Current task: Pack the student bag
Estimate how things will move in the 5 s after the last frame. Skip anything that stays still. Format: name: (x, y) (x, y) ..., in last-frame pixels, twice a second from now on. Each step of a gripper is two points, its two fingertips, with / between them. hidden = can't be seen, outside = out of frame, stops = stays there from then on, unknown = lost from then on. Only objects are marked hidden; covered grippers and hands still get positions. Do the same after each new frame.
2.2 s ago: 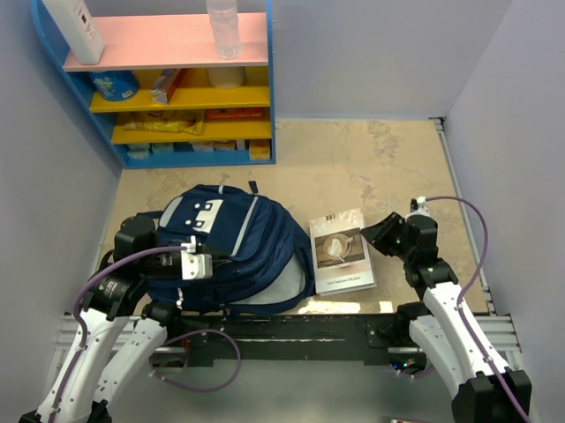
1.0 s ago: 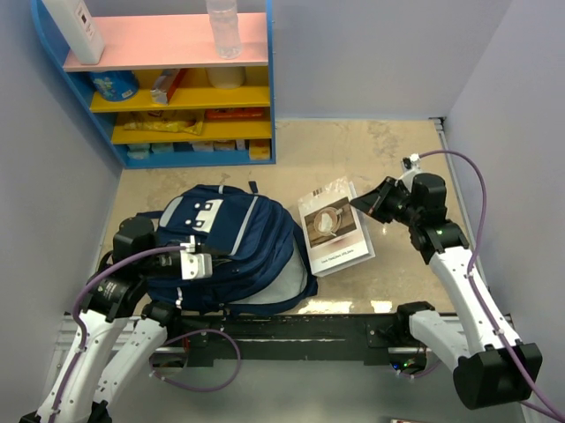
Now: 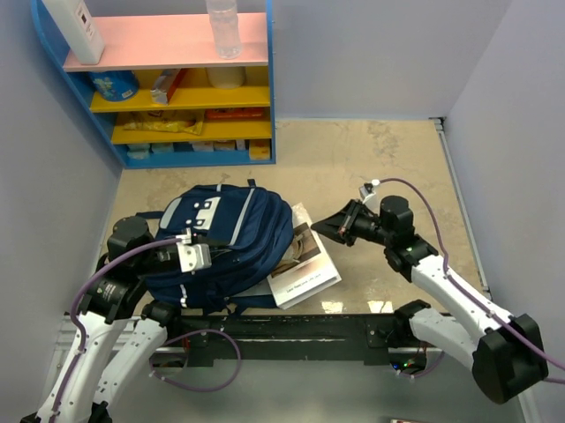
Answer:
navy blue backpack: (222, 249) (228, 249) (226, 250) (225, 251) (224, 251) (224, 251) (222, 251) (209, 248) (198, 248) (200, 249) (214, 251)
white book with coffee cup cover: (297, 256) (271, 249) (265, 251) (259, 253) (257, 254) (257, 254) (253, 253) (232, 249) hidden hidden hidden
robot's left gripper: (232, 243)/(232, 243) (234, 245)/(234, 245) (232, 249)/(232, 249) (232, 249)/(232, 249) (232, 249)/(232, 249) (233, 248)/(233, 249) (233, 248)/(233, 248) (230, 245)/(230, 245) (231, 248)/(231, 248) (236, 248)/(236, 248) (266, 252)/(266, 252)
robot's right gripper: (312, 227)/(312, 227) (296, 218)/(296, 218) (261, 216)/(268, 222) (273, 235)/(282, 241) (272, 236)/(288, 240) (298, 241)/(298, 241) (282, 244)/(282, 244) (256, 247)/(256, 247) (248, 222)/(248, 222) (243, 227)/(243, 227) (272, 237)/(272, 237)

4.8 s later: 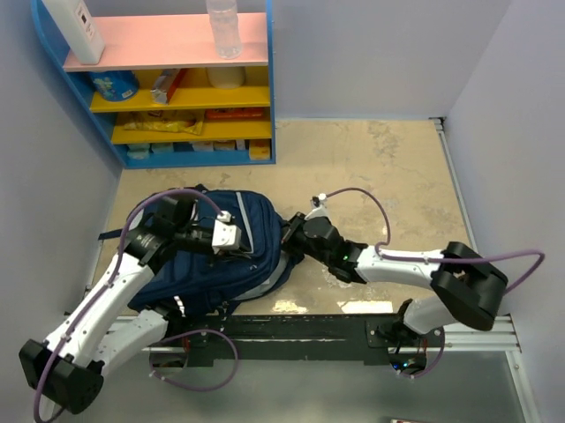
navy blue backpack: (208, 251) (217, 252) (220, 252) (222, 252) (222, 250) (221, 239) (220, 230) (220, 230) (220, 230) (220, 231) (223, 234)
robot's left gripper: (252, 253)/(252, 253) (267, 262)/(267, 262) (268, 223)/(264, 260) (232, 214)/(239, 252) (215, 245)/(222, 279) (242, 226)/(245, 258) (235, 201)/(241, 233) (228, 204)/(236, 238) (227, 209)/(235, 242) (249, 232)/(249, 264) (255, 256)/(250, 285)
robot's right gripper: (262, 236)/(262, 236) (270, 252)/(271, 253) (282, 241)/(294, 245) (286, 229)/(298, 232) (287, 244)/(287, 244) (298, 256)/(298, 256) (270, 277)/(288, 269) (264, 279)/(277, 267) (253, 270)/(258, 265) (260, 275)/(261, 274) (269, 280)/(270, 280)

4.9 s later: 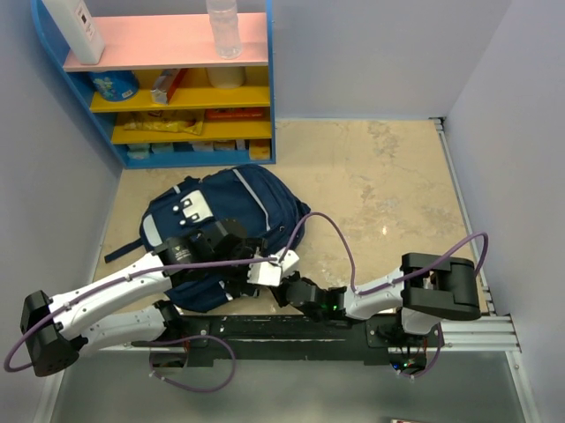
navy blue backpack: (223, 234) (224, 234) (224, 235) (225, 235) (226, 236) (234, 230) (249, 217) stops
robot's left gripper: (257, 253)/(252, 282) (261, 261)/(256, 286) (264, 275)/(258, 295) (258, 283)/(258, 283) (254, 288)/(254, 288) (239, 281)/(239, 281) (214, 253)/(212, 258) (249, 244)/(242, 260) (282, 274)/(274, 285) (288, 273)/(282, 285) (289, 276)/(289, 276)
robot's right gripper: (266, 282)/(267, 281) (273, 279)/(274, 278) (272, 280)/(273, 280) (275, 279)/(276, 279) (297, 253)/(298, 253) (314, 246)/(315, 246) (303, 274)/(304, 274) (298, 282)/(299, 282) (297, 283)/(298, 283) stops

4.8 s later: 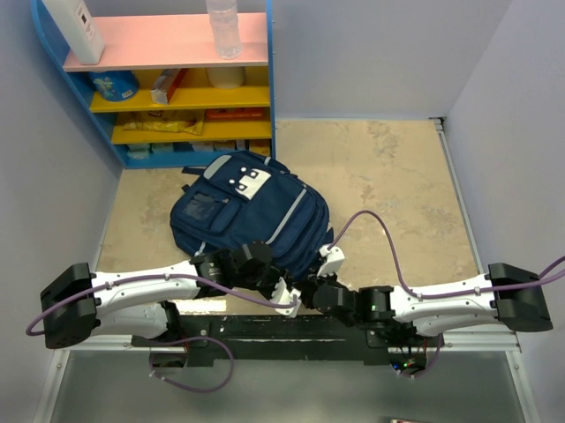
robot's left gripper: (290, 274)/(288, 278) (288, 276)/(288, 276) (282, 283)/(282, 283) (266, 290)/(266, 290) (254, 287)/(254, 287) (247, 284)/(247, 284) (246, 266)/(241, 271) (284, 276)/(273, 292) (285, 264)/(282, 274) (273, 278)/(270, 287) (268, 279)/(268, 279)
robot's right gripper: (295, 286)/(296, 285) (298, 285)/(299, 284) (310, 278)/(311, 279) (317, 255)/(318, 255) (316, 250)/(317, 251) (316, 257)/(317, 258) (306, 261)/(307, 261) (299, 267)/(300, 267) (295, 278)/(296, 278) (296, 281)/(299, 280) (328, 264)/(328, 264)

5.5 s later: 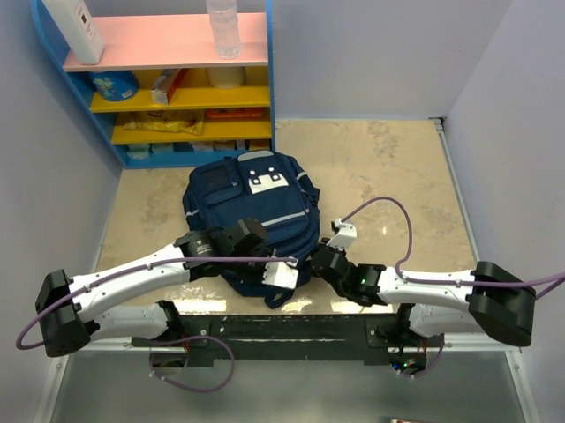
navy blue backpack: (252, 224) (244, 226) (222, 235) (207, 241) (202, 238) (199, 236) (197, 236) (198, 236) (226, 239) (239, 241) (244, 236)
robot's left gripper: (268, 269)/(268, 269) (257, 273)/(257, 273) (252, 278)/(252, 278) (252, 277)/(252, 277) (234, 280)/(234, 280) (227, 286)/(227, 286) (227, 287)/(227, 287) (226, 286)/(226, 286) (231, 291)/(231, 291) (230, 289)/(230, 289) (234, 283)/(234, 283)
robot's right gripper: (308, 256)/(308, 256) (288, 242)/(288, 242) (263, 231)/(263, 231) (271, 238)/(280, 237) (269, 228)/(278, 228) (286, 229)/(294, 229) (259, 235)/(271, 233) (260, 233)/(260, 233) (288, 252)/(288, 252) (284, 246)/(284, 246) (294, 255)/(302, 251)

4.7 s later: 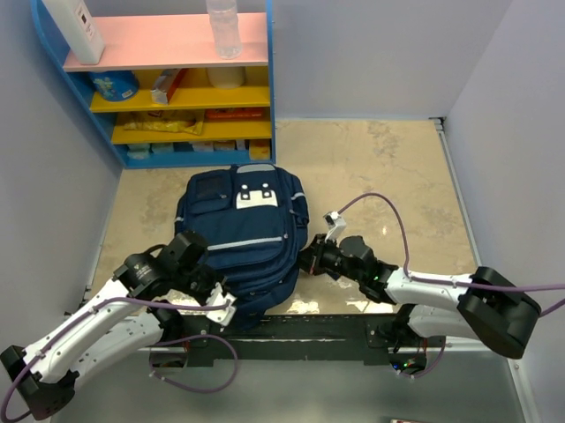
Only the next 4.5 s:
navy blue backpack: (242, 241) (245, 234) stops
robot's left gripper: (231, 288)/(231, 288) (243, 276)/(243, 276) (244, 272)/(244, 272) (245, 274)/(245, 274) (248, 273)/(248, 273) (252, 273)/(252, 273) (248, 276)/(248, 276) (244, 280)/(244, 280) (245, 277)/(245, 277) (246, 275)/(246, 275)
robot's right gripper: (289, 259)/(289, 259) (292, 258)/(299, 251) (278, 279)/(284, 268) (269, 278)/(276, 266) (274, 273)/(274, 273) (281, 275)/(281, 275) (277, 280)/(279, 277) (276, 283)/(279, 281) (280, 273)/(282, 271) (292, 269)/(295, 266)

